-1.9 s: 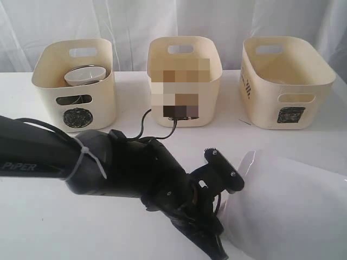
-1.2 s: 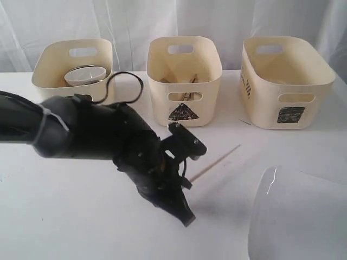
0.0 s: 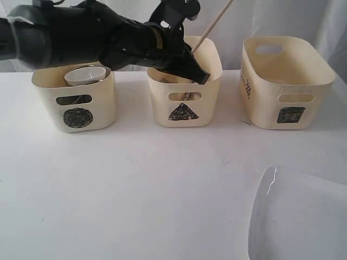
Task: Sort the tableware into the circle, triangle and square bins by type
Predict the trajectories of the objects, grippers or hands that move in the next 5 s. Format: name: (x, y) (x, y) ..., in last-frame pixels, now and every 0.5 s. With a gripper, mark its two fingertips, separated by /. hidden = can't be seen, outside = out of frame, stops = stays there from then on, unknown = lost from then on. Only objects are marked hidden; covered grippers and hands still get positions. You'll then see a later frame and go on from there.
wooden chopstick: (211, 28) (207, 29) (195, 67) (189, 92) stops
left gripper: (191, 57)/(187, 54) (187, 58)/(184, 54) (183, 65)/(176, 54) (161, 68)/(152, 54) (113, 90)/(100, 75) outside outside outside outside outside outside

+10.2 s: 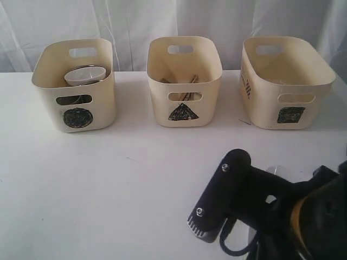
white square plate: (307, 223) (307, 223) (307, 223) (307, 223) (307, 223) (307, 223) (308, 221) (306, 218) (304, 211) (297, 183) (291, 147)
right gripper: (259, 255)/(290, 217) (241, 259)/(277, 233) (239, 259)/(272, 237) (236, 259)/(258, 234) (240, 259)/(261, 234) (245, 258)/(263, 236) (250, 251)/(257, 243) (252, 232)/(260, 226) (253, 211)/(261, 204) (245, 179)/(254, 171) (234, 147)/(243, 139)

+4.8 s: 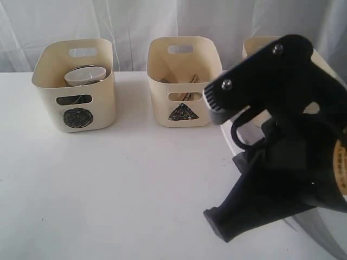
white square plate: (292, 165) (290, 119) (304, 63) (307, 35) (299, 33) (292, 33) (281, 49) (274, 61) (273, 67) (271, 75) (271, 75)
right gripper: (236, 161)/(245, 154) (230, 126)/(240, 118) (250, 63)/(259, 56) (258, 28)/(265, 22) (256, 25)/(262, 19) (254, 27)/(261, 21) (252, 41)/(258, 36) (251, 44)/(257, 40) (252, 35)/(262, 25) (261, 35)/(276, 15) (326, 89)/(336, 31)

